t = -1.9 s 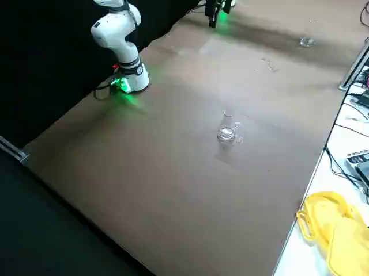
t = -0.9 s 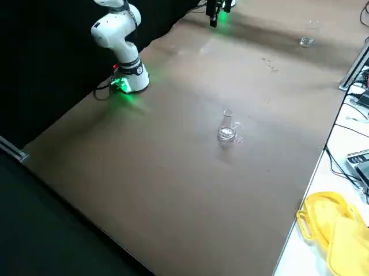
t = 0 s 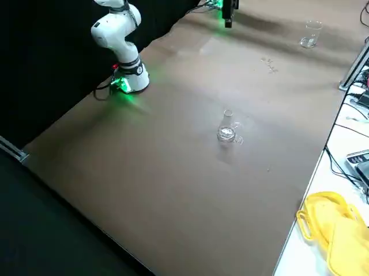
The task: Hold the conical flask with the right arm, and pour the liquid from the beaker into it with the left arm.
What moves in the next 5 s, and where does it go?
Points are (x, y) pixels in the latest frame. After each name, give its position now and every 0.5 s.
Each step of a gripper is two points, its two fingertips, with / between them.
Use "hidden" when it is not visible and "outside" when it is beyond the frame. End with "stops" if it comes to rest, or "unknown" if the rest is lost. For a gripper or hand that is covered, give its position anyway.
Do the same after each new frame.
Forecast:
robot's left gripper: outside outside (327, 1)/(339, 6) (317, 15)/(330, 20) (313, 20)/(326, 25) (311, 25)/(325, 29) (312, 22)/(327, 26) (309, 25)/(324, 29) (306, 29)/(320, 33) stops
robot's right gripper: (230, 29)/(235, 12) (240, 65)/(235, 47) (244, 90)/(235, 71) (242, 113)/(227, 96) (239, 121)/(222, 109) (233, 123)/(215, 114) (231, 123)/(214, 115) (232, 120)/(215, 113) (234, 117)/(218, 111) (232, 116)/(221, 111) (232, 115)/(224, 112)

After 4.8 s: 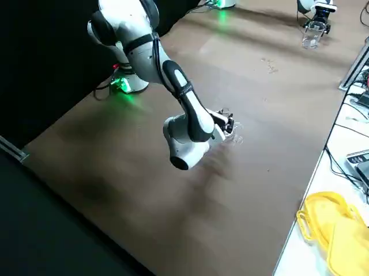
glass conical flask: (227, 125) (231, 123) (236, 120) (242, 116) (264, 95) (269, 76) (272, 59) (276, 49) (279, 44) (281, 50) (282, 54)
clear glass beaker: (313, 35) (313, 35) (313, 35) (313, 36) (316, 34) (322, 26) (326, 20) (323, 23) (320, 25) (316, 24) (313, 24)
robot's left gripper: (308, 30)/(322, 34) (307, 31)/(321, 35) (307, 32)/(321, 36) (307, 32)/(321, 35) (310, 30)/(324, 33) (319, 19)/(335, 21) (320, 17)/(337, 20) (315, 24)/(331, 28) (314, 21)/(330, 25) (310, 20)/(325, 23) (306, 21)/(321, 25)
robot's right gripper: (232, 115)/(222, 111) (233, 115)/(226, 111) (237, 111)/(229, 108) (250, 98)/(243, 95) (272, 78)/(265, 76) (281, 58)/(274, 55) (281, 40)/(276, 37) (287, 28)/(282, 24) (290, 35)/(285, 31) (294, 40)/(289, 36) (293, 41)/(289, 37)

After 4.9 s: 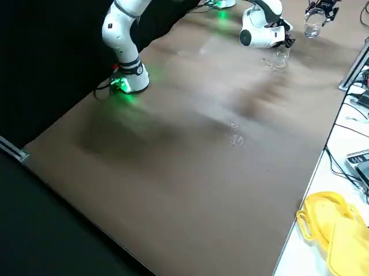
robot's left gripper: (307, 20)/(323, 24) (306, 24)/(322, 28) (305, 24)/(321, 27) (303, 25)/(318, 29) (304, 26)/(319, 29) (303, 26)/(319, 28) (304, 25)/(319, 27) (302, 26)/(317, 28) stops

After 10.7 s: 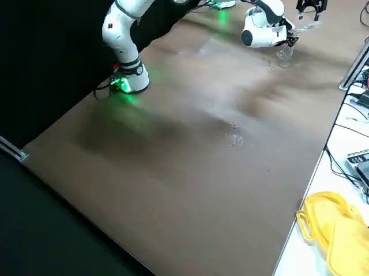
glass conical flask: (287, 48) (287, 50) (287, 52) (290, 63) (293, 74) (293, 78) (292, 80) (290, 83) (287, 90) (283, 98) (269, 113)
clear glass beaker: (307, 21) (307, 17) (307, 13) (312, 14) (318, 15) (315, 21) (311, 28) (307, 34) stops
robot's left gripper: (301, 19)/(315, 21) (300, 18)/(315, 19) (302, 12)/(318, 13) (309, 8)/(327, 8) (312, 10)/(330, 11) (311, 19)/(328, 22) (304, 28)/(319, 30) (300, 31)/(315, 34) (299, 33)/(313, 36) (300, 33)/(314, 36) (304, 30)/(319, 32)
robot's right gripper: (297, 38)/(293, 35) (297, 39)/(293, 35) (297, 39)/(293, 35) (302, 48)/(298, 44) (307, 64)/(303, 59) (303, 67)/(298, 63) (301, 70)/(296, 66) (300, 72)/(295, 68) (296, 77)/(290, 74) (290, 89)/(283, 85) (278, 102)/(270, 98)

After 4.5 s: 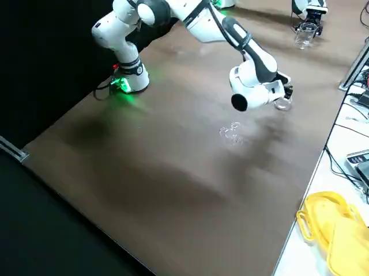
glass conical flask: (284, 97) (270, 112) (256, 123) (242, 133) (236, 136) stops
robot's left gripper: (300, 33)/(314, 36) (304, 31)/(319, 33) (317, 12)/(332, 16) outside outside outside outside outside outside outside outside
robot's right gripper: (290, 88)/(283, 85) (278, 101)/(271, 98) (260, 119)/(253, 115) (248, 124)/(241, 120) (242, 127)/(235, 122) (247, 128)/(232, 119) (249, 128)/(231, 118) (252, 120)/(234, 105) (257, 92)/(244, 73) (262, 60)/(256, 38) (252, 57)/(254, 34)

